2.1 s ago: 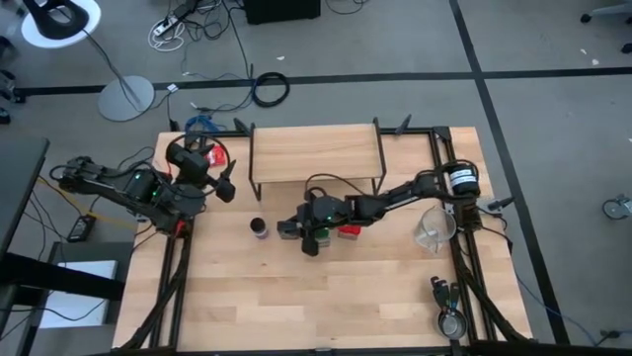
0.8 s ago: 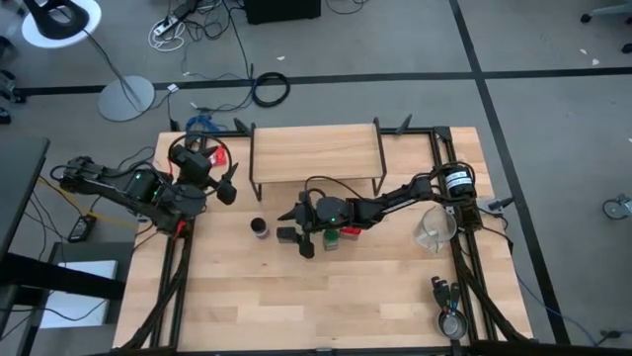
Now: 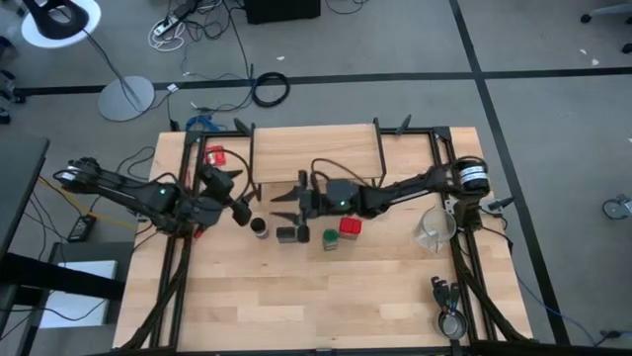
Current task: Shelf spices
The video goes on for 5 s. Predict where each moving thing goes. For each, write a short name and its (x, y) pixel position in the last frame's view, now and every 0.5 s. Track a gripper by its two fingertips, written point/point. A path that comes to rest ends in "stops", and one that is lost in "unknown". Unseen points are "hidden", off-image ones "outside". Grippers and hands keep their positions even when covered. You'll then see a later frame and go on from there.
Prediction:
robot's left gripper: (244, 171)/(259, 189) (256, 181)/(268, 200) (259, 164)/(271, 188) (237, 135)/(251, 160) (226, 123)/(240, 150) (198, 100)/(212, 126) (233, 131)/(246, 158) (243, 129)/(254, 159) (291, 144)/(299, 172) (327, 165)/(334, 192) (321, 173)/(329, 197)
robot's right gripper: (270, 212)/(270, 201) (299, 175)/(299, 173) (312, 180)/(312, 179) (302, 204)/(302, 201) (294, 214)/(294, 211) (296, 219)/(296, 216) (298, 206)/(298, 203) (307, 206)/(307, 203) (333, 198)/(334, 195) (363, 189)/(364, 186) (366, 189)/(367, 186)

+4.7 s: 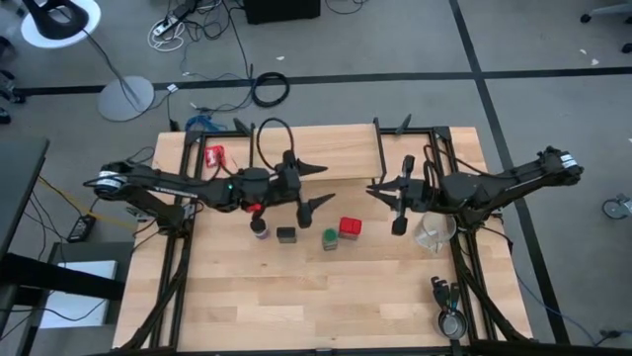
robot's left gripper: (326, 168)/(334, 193) (317, 175)/(325, 199) (306, 174)/(314, 196) (306, 175)/(314, 196) (306, 176)/(314, 197) (297, 167)/(304, 191) (275, 142)/(285, 169) (265, 163)/(272, 188) (275, 185)/(279, 208) (296, 200)/(299, 224) (285, 222)/(286, 245)
robot's right gripper: (366, 190)/(366, 187) (368, 185)/(368, 182) (377, 179)/(378, 176) (381, 175)/(382, 172) (381, 178)/(382, 175) (370, 204)/(370, 201) (338, 205)/(338, 202) (327, 190)/(328, 187) (338, 181)/(339, 178) (363, 178)/(364, 175) (372, 181)/(373, 178)

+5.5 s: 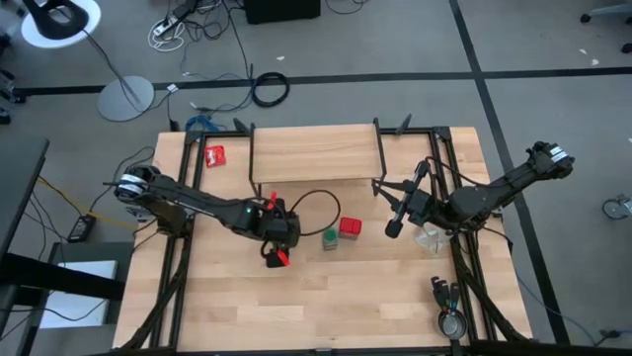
robot's left gripper: (288, 223)/(290, 245) (288, 225)/(290, 246) (289, 231)/(290, 239) (294, 215)/(293, 223) (281, 153)/(281, 161) (269, 127)/(269, 134) stops

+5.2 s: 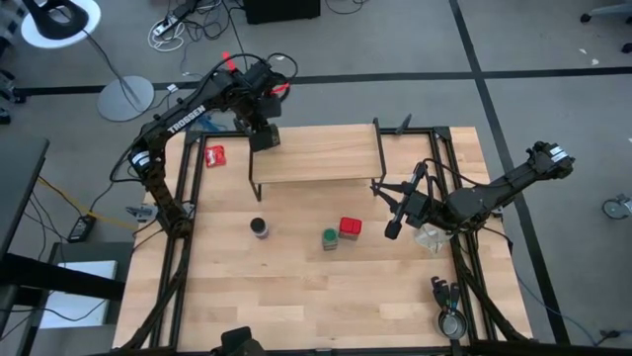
robot's left gripper: (267, 124)/(270, 138) (268, 109)/(273, 127) (273, 110)/(275, 114) (279, 129)/(279, 129) (268, 143)/(268, 143) (262, 146)/(262, 146) (259, 140)/(259, 140) (258, 139)/(258, 139) (256, 143)/(256, 143) (281, 158)/(281, 158) (296, 192)/(296, 192)

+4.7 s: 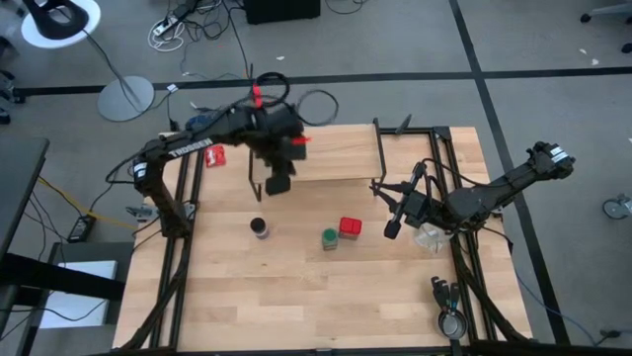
red-lidded spice tin: (350, 228) (350, 228) (350, 228) (350, 228) (350, 228) (350, 228) (350, 228) (350, 228) (350, 228) (345, 203) (339, 172)
robot's left gripper: (295, 173)/(295, 173) (290, 206)/(290, 206) (323, 230)/(321, 236) (348, 199)/(345, 221) (356, 200)/(354, 220) (355, 212)/(351, 232) (353, 215)/(350, 234) (350, 219)/(347, 237) (349, 220)/(348, 233) (354, 201)/(352, 215) (335, 161)/(336, 175)
robot's right gripper: (370, 186)/(371, 183) (370, 186)/(371, 183) (370, 186)/(371, 183) (382, 188)/(384, 185) (399, 194)/(401, 191) stops

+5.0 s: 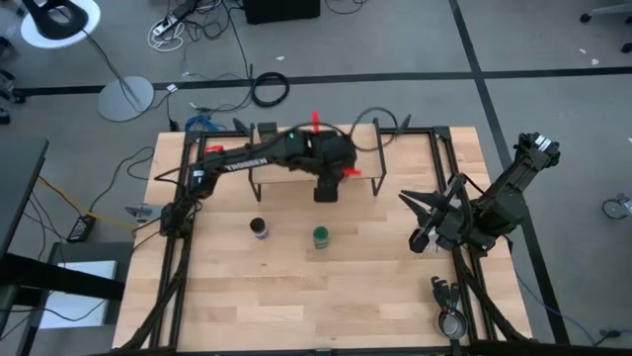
red-lidded spice tin: (339, 172) (326, 143) (313, 128) (311, 125) (323, 111) (305, 97) (286, 108) (292, 123) (295, 131) stops
robot's left gripper: (335, 161)/(336, 175) (321, 132)/(322, 146) (308, 119)/(310, 131) (305, 121)/(306, 133) (329, 109)/(331, 123) (282, 69)/(288, 86) (287, 108)/(290, 123) (293, 124)/(295, 137) stops

